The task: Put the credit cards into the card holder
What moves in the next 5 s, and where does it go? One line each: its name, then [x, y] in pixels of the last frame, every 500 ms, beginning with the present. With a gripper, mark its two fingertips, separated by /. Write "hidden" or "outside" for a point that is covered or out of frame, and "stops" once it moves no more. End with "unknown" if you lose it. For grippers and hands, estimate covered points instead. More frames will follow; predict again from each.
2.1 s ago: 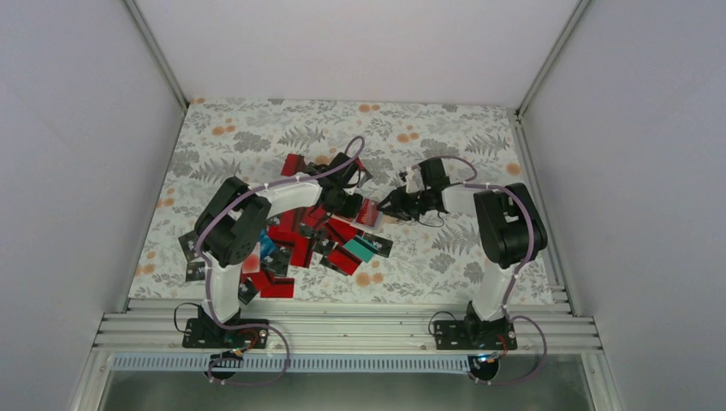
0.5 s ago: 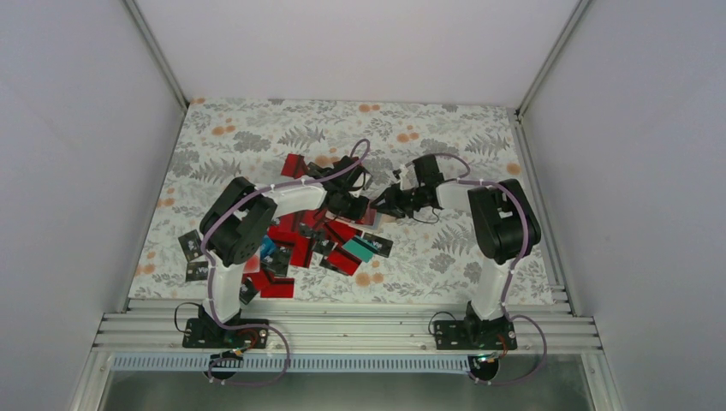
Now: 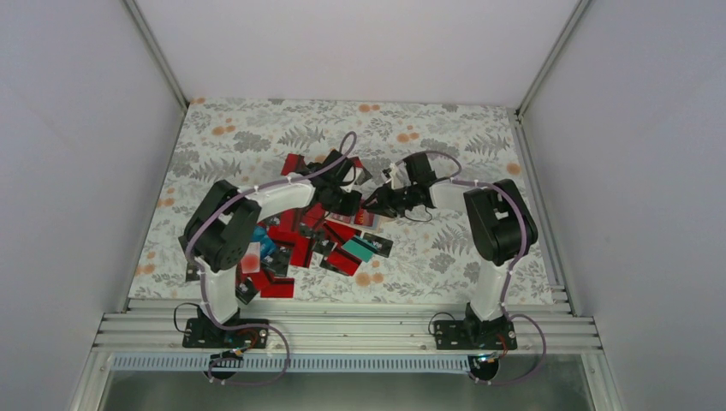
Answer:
robot's left gripper: [358, 210]/[358, 210] [354, 211]/[355, 211] [355, 214]/[356, 215] [356, 214]/[357, 214] [357, 214]/[357, 214] [354, 212]/[355, 213] [341, 199]/[342, 199] [309, 203]/[312, 204] [308, 208]/[326, 210] [319, 209]/[335, 211] [310, 203]/[328, 205]
robot's right gripper: [362, 207]/[367, 210] [371, 203]/[377, 207] [372, 207]/[379, 210] [368, 206]/[375, 210] [367, 207]/[373, 210] [357, 201]/[363, 204] [346, 200]/[352, 203] [324, 200]/[331, 203] [356, 190]/[367, 192] [383, 209]/[397, 211] [383, 213]/[397, 215]

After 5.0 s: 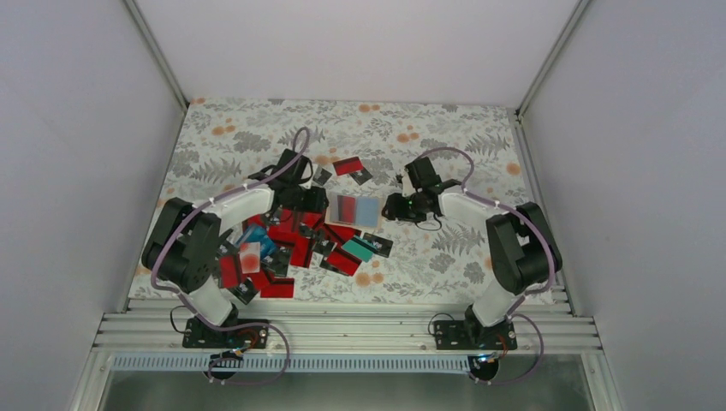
beige card holder: [354, 211] [354, 211] [354, 211] [356, 210] [361, 208] [367, 205] [366, 205] [365, 207] [368, 208] stops
robot's left gripper: [310, 202]/[327, 204] [314, 208]/[329, 209] [321, 209]/[335, 210] [327, 208]/[338, 209] [335, 202]/[344, 203] [353, 196]/[362, 197] [376, 194]/[384, 196] [343, 190]/[362, 194] [332, 200]/[358, 206] [345, 205]/[366, 207] [358, 198]/[376, 201]

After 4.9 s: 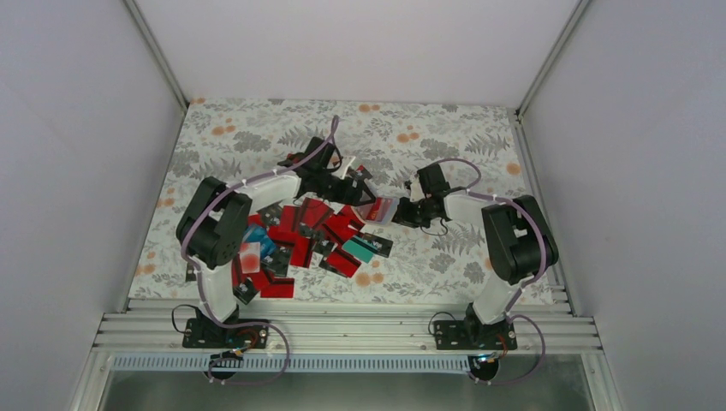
robot's left gripper: [357, 198]/[375, 200] [378, 203]/[393, 207] [361, 197]/[377, 201] [326, 193]/[340, 195] [340, 201]/[349, 202] [362, 206]/[370, 208] [372, 205]/[373, 205] stops
robot's right gripper: [393, 219]/[394, 219] [391, 212]/[392, 213] [391, 210]/[392, 210] [392, 209]/[393, 210] [392, 210]/[393, 211] [391, 209]/[392, 209] [390, 207]/[391, 207] [382, 204]/[384, 204] [374, 203]/[379, 204] stops

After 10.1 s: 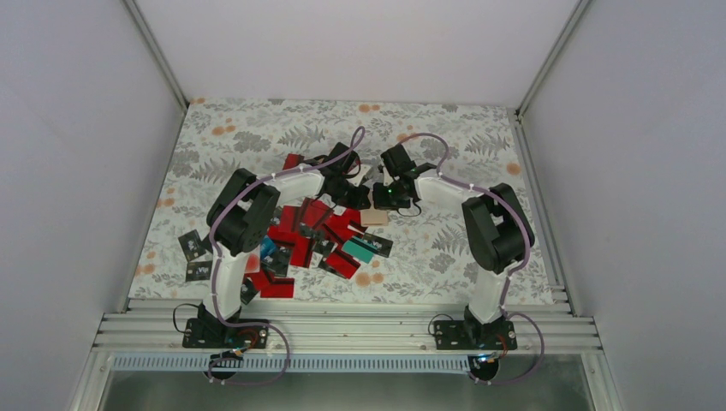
beige card holder: [374, 209] [374, 209] [374, 209] [375, 213] [376, 213] [377, 213] [384, 217] [391, 221] stops
robot's left gripper: [369, 207]/[370, 207] [369, 207]/[369, 207] [369, 207]/[369, 207] [371, 209]/[372, 209] [371, 209]/[371, 209] [370, 209]/[371, 209] [370, 208]/[370, 209] [370, 210]/[370, 210] [369, 204]/[369, 204] [288, 142]/[322, 148] [218, 137]/[262, 135]
robot's right gripper: [376, 204]/[378, 204] [375, 204]/[376, 204] [373, 206]/[374, 206] [377, 210]/[378, 210] [377, 212]/[377, 212] [377, 213]/[377, 213] [377, 212]/[381, 215] [386, 214]/[395, 219] [397, 207]/[408, 211] [412, 132]/[443, 137] [445, 112]/[485, 116]

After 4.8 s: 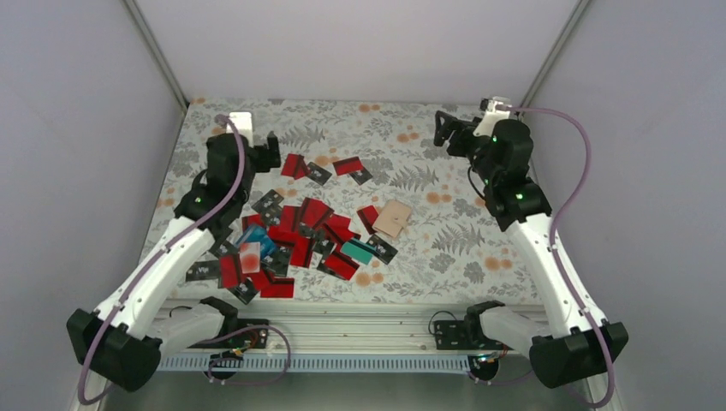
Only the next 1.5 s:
robot's left gripper: [229, 134]/[273, 134] [220, 166]/[261, 167] [211, 186]/[248, 183] [208, 181]/[245, 179]
robot's right gripper: [439, 113]/[475, 119] [442, 157]/[479, 158] [449, 187]/[484, 190] [450, 179]/[483, 179]

